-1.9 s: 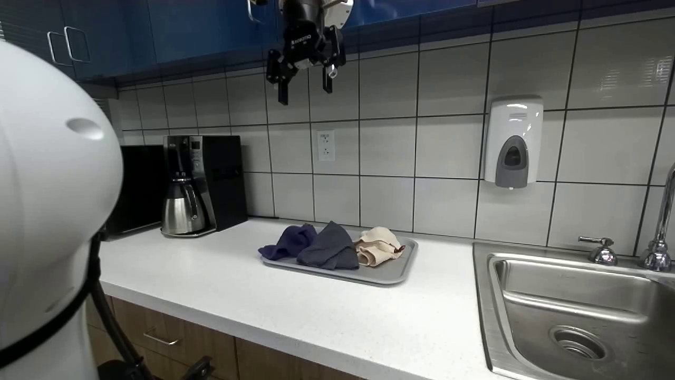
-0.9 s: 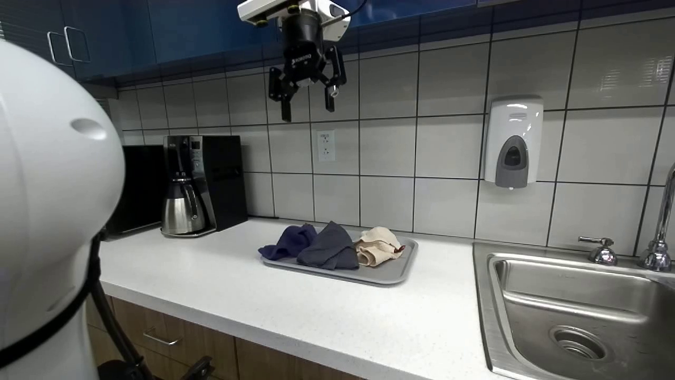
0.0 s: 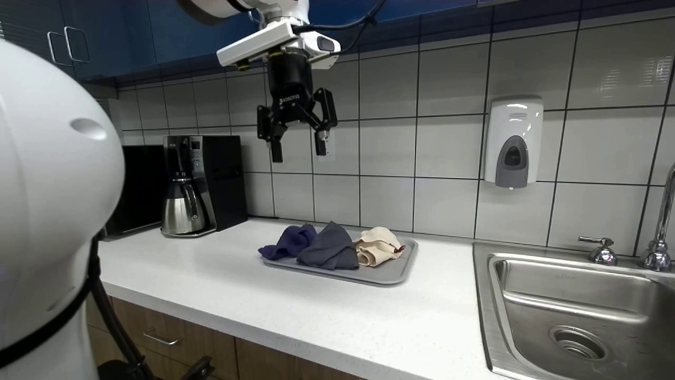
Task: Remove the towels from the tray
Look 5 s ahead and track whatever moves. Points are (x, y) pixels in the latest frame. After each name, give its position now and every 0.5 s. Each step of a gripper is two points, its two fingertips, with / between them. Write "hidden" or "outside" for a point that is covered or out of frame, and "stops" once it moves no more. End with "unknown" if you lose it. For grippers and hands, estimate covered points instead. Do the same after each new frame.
gripper: (322, 156)/(281, 162) (328, 183)/(289, 186) (340, 200)/(303, 199) (345, 218)/(310, 216) (348, 227)/(315, 224) (343, 232)/(313, 230) (341, 237)/(312, 236) (349, 242)/(321, 241) (352, 248)/(325, 247) (345, 253)/(331, 253) (341, 253)/(339, 253)

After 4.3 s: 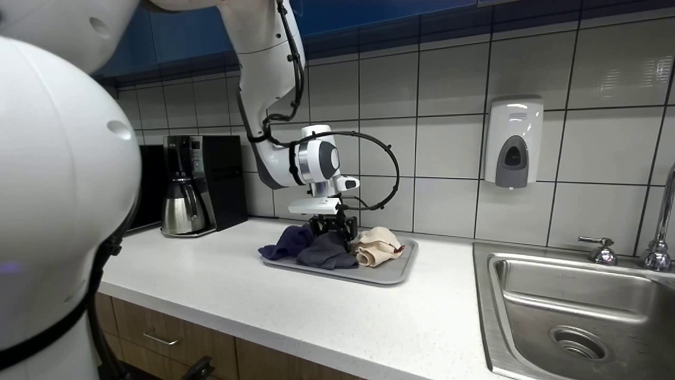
dark gray towel: (328, 251) (327, 251) (326, 251) (324, 249) (321, 246) (313, 242) (305, 241) (293, 250) (290, 262) (291, 271) (291, 282)
gripper: (348, 251)/(328, 250) (341, 254)/(336, 254) (342, 252)/(340, 252) (340, 251)/(338, 251) (336, 246)/(334, 245) (330, 237)/(328, 237) (321, 233)/(319, 233) (313, 240)/(310, 240) (311, 254)/(309, 254) (311, 267)/(309, 266) (312, 276)/(307, 275)

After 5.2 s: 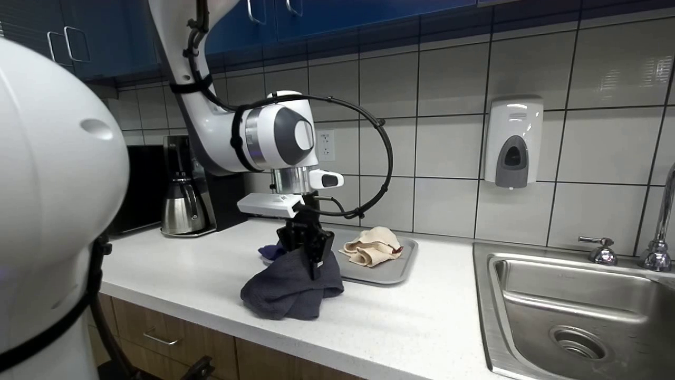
gripper: (315, 277)/(303, 274) (327, 265)/(297, 260) (336, 249)/(304, 244) (345, 234)/(315, 229) (358, 233)/(329, 228) (374, 240)/(346, 236) (381, 241)/(354, 238) (382, 240)/(357, 237) (386, 244)/(361, 242) (386, 248)/(364, 246) (379, 249)/(372, 248)

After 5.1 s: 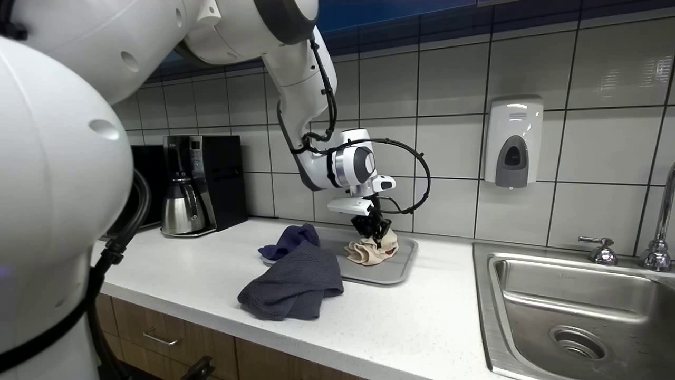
cream towel: (372, 248) (375, 249) (380, 250) (386, 250) (391, 249) (400, 258) (408, 266) (417, 275) (426, 284) (433, 291) (435, 293)
gripper: (378, 249)/(373, 248) (380, 249)/(377, 248) (385, 249)/(381, 248) (393, 246)/(389, 245) (397, 241)/(393, 241) (403, 248)/(399, 247) (418, 260)/(413, 259) (430, 271)/(426, 270) (439, 280)/(435, 279) (447, 285)/(432, 280) (453, 278)/(419, 269)

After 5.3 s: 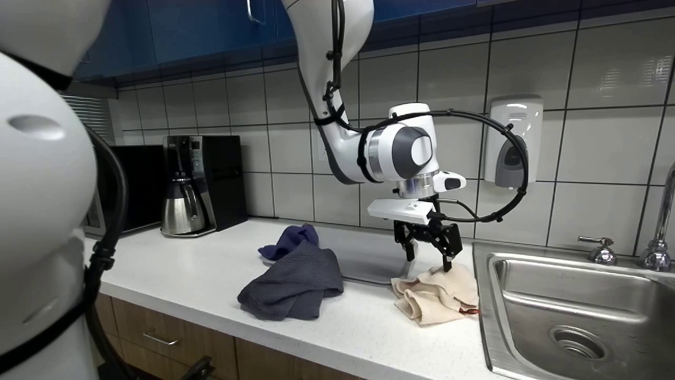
gripper: (448, 270)/(412, 262) (430, 253)/(396, 247) (400, 239)/(369, 234) (373, 231)/(344, 227) (353, 224)/(324, 221) (346, 219)/(317, 217) (333, 214)/(304, 214) (317, 219)/(288, 219) (314, 230)/(285, 232) (319, 231)/(291, 236) (316, 231)/(289, 237)

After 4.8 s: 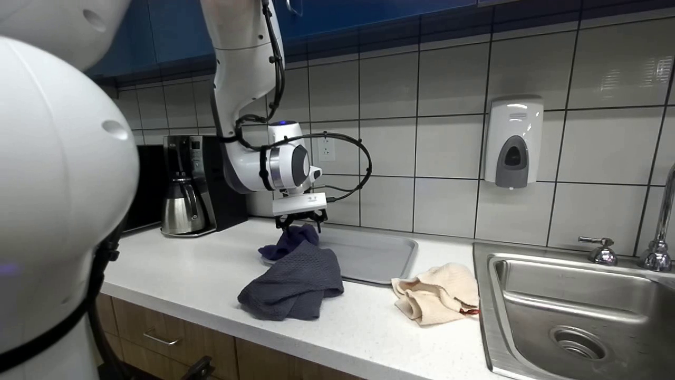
navy blue towel: (290, 243) (290, 243) (292, 242) (295, 241) (297, 239) (295, 236) (285, 232) (268, 231) (252, 231) (236, 233) (223, 235)
gripper: (318, 231)/(290, 237) (315, 232)/(288, 238) (310, 236)/(296, 240) (308, 238)/(305, 239) (312, 234)/(309, 235) (307, 227)/(304, 228) (293, 220)/(290, 220) (276, 215)/(272, 215) (261, 214)/(258, 215) (244, 216)/(240, 216) (230, 221)/(227, 222)

